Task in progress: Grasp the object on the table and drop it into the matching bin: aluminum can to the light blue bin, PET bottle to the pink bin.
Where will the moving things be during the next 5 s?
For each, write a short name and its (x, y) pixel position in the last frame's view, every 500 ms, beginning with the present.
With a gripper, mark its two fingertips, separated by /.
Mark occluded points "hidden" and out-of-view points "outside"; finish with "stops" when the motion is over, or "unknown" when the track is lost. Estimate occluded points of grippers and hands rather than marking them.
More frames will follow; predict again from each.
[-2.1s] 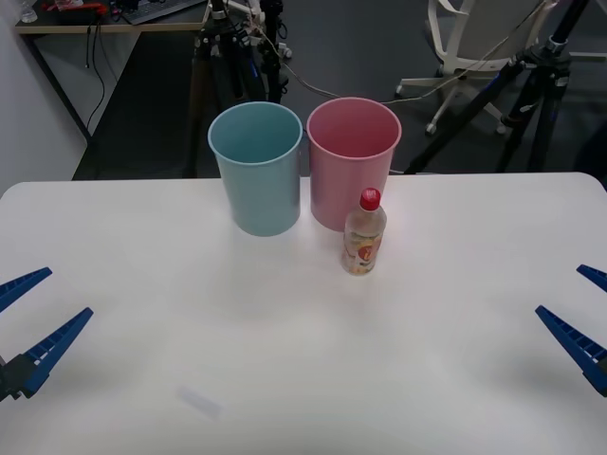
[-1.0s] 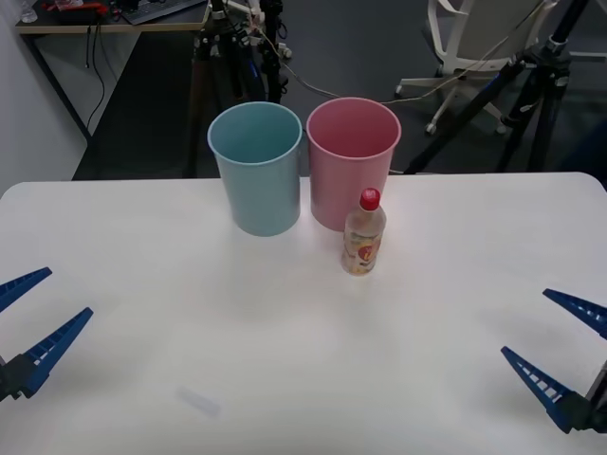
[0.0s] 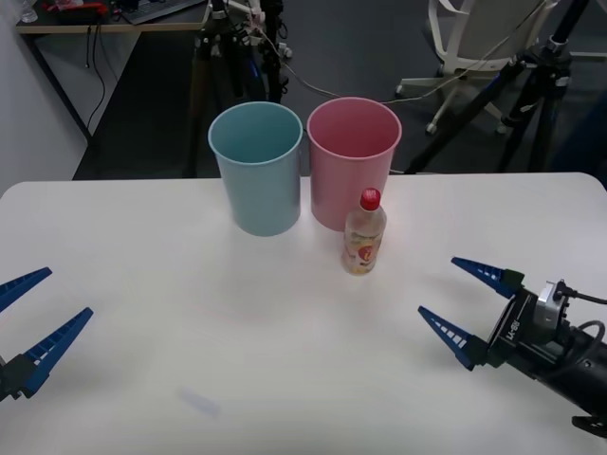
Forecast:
PET bottle with red cap: (364, 234) (364, 234) (364, 234) (364, 234) (364, 234) (364, 234) (364, 234) (364, 234) (364, 234) (364, 235) (376, 243)
robot's right gripper: (426, 310)/(456, 265) (387, 293)/(418, 252) (375, 275)/(409, 239) (361, 266)/(397, 233) (347, 257)/(384, 227) (337, 246)/(375, 218) (335, 242)/(373, 215) (333, 239)/(372, 212) (334, 236)/(371, 210) (347, 227)/(356, 221) (355, 230)/(363, 225)

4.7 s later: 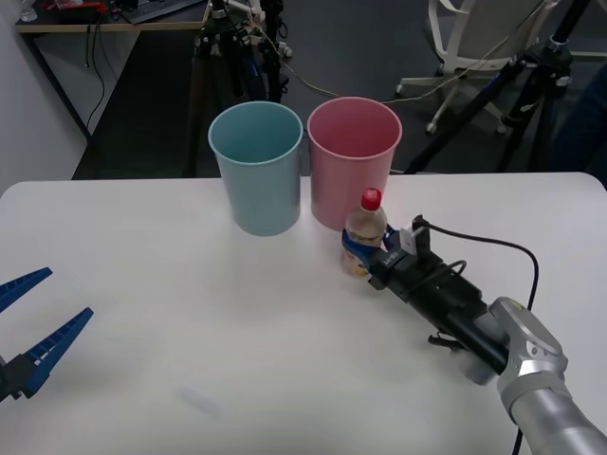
PET bottle with red cap: (364, 235) (386, 249) (415, 259) (443, 261) (456, 217) (446, 150) (423, 110) (397, 77) (372, 45) (357, 53) (351, 67)
robot's right gripper: (349, 227)/(356, 222) (367, 239)/(375, 233) (401, 262)/(409, 256) (421, 255)/(430, 248) (432, 215)/(440, 207) (424, 150)/(433, 143) (382, 76)/(391, 72) (360, 41)/(370, 38) (357, 40)/(367, 38) (340, 49)/(350, 47) (327, 49)/(357, 41)

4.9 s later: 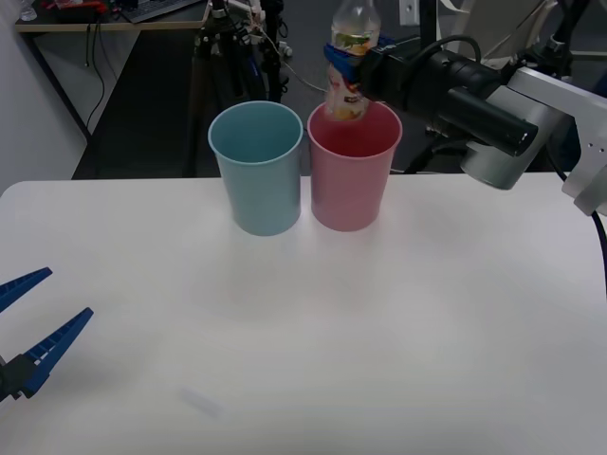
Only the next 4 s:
PET bottle with red cap: (353, 51) (342, 170) (340, 179) stops
robot's right gripper: (330, 49)/(355, 41) (316, 52)/(365, 38) (317, 48)/(366, 34) (336, 57)/(385, 40) (359, 98)/(405, 76) (397, 144)/(436, 123) (435, 207)/(469, 180) (463, 265)/(499, 231) (471, 304)/(510, 264)

